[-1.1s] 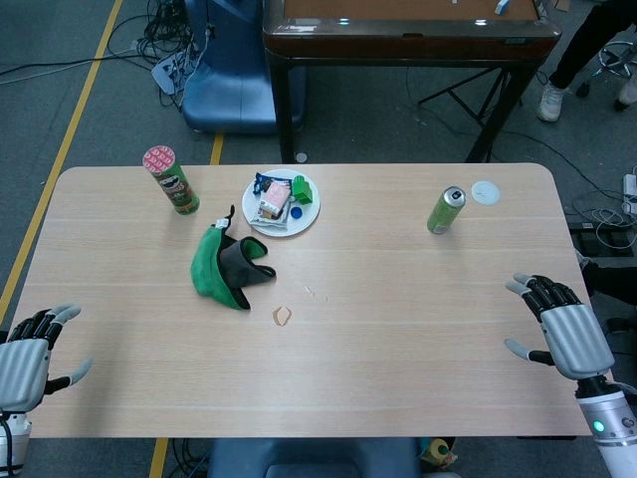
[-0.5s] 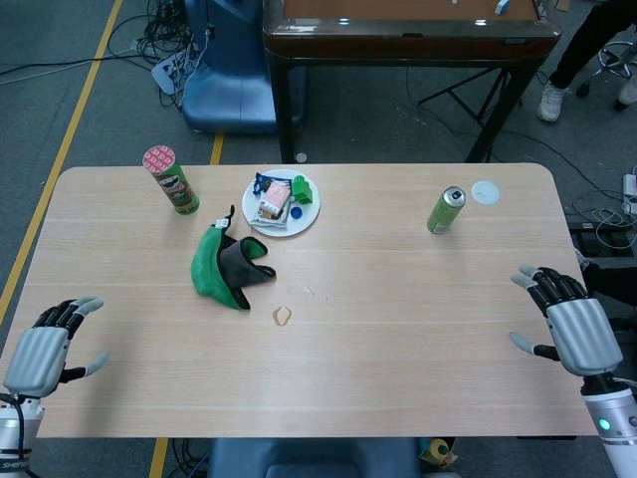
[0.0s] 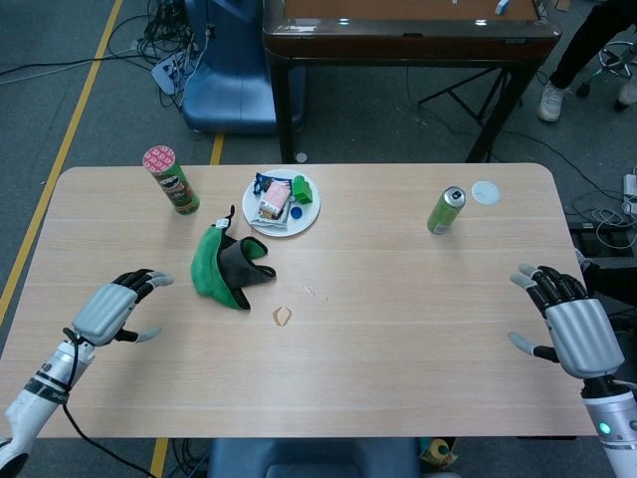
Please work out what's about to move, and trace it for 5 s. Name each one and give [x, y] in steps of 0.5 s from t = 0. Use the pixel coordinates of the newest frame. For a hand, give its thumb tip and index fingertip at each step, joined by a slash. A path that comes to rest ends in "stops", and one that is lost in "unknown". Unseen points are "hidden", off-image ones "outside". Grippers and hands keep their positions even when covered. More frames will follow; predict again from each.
green and grey cloth: [229, 265] [229, 265] [229, 265] [230, 267] [226, 277] [234, 287] [257, 309] [282, 327] [281, 327] [268, 308] [278, 319]
left robot hand: [160, 329]/[173, 280] [203, 304]/[225, 250] [221, 284]/[246, 237] [223, 285]/[245, 245] [225, 287]/[237, 267] [238, 297]/[247, 275] [263, 322]/[272, 298] [291, 348]/[303, 319] [285, 339]/[296, 313] [266, 311]/[275, 288] [276, 324]/[285, 301]

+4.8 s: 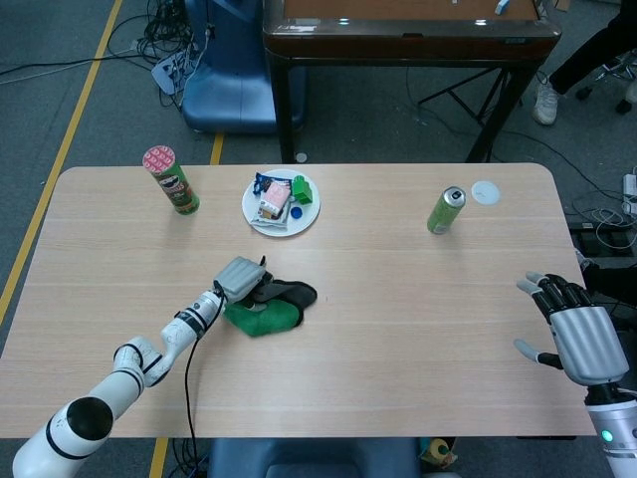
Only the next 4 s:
green and grey cloth: [267, 303] [294, 343] [294, 343] [267, 297] [245, 264] [244, 256] [249, 259] stops
left robot hand: [264, 307]/[272, 285] [295, 351]/[305, 325] [292, 348]/[305, 322] [264, 300]/[271, 278] [245, 270]/[250, 248] [237, 261]/[245, 220] [219, 265]/[226, 210] [178, 279]/[179, 224] [142, 298]/[140, 243]
right robot hand: [514, 341]/[517, 283] [517, 341]/[520, 284] [519, 341]/[522, 283] [518, 341]/[521, 283] [515, 341]/[518, 283] [514, 341]/[516, 283] [511, 340]/[512, 283] [505, 339]/[504, 282] [501, 338]/[498, 281]

